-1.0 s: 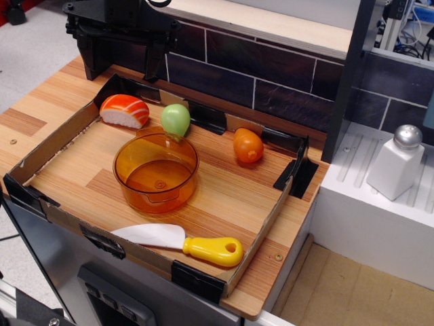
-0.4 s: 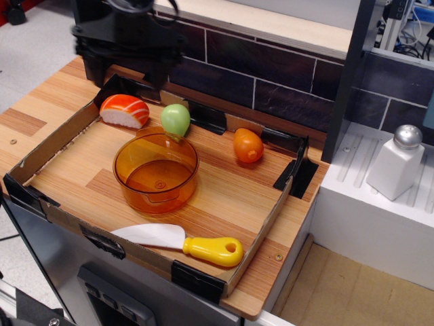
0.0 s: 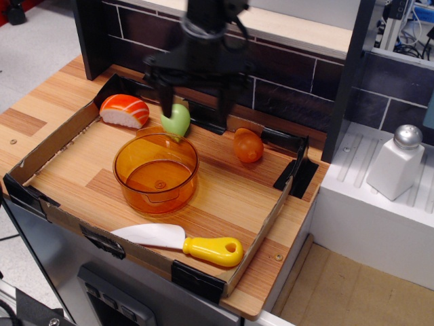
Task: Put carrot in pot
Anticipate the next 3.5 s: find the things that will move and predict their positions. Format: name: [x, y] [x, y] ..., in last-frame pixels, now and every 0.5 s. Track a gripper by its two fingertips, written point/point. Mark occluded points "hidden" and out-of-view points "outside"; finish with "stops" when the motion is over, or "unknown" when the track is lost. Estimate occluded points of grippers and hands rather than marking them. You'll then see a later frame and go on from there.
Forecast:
orange toy carrot: [248, 145] [248, 145] [248, 145] [250, 129] [252, 114] [173, 121] [159, 152] [167, 158]
black robot gripper: [167, 116]/[224, 120] [200, 141]/[255, 144] [219, 158]/[273, 160] [224, 147]/[273, 150] [230, 137]/[273, 139] [151, 144]/[195, 147] [128, 148]/[182, 154] [126, 118]/[186, 121]

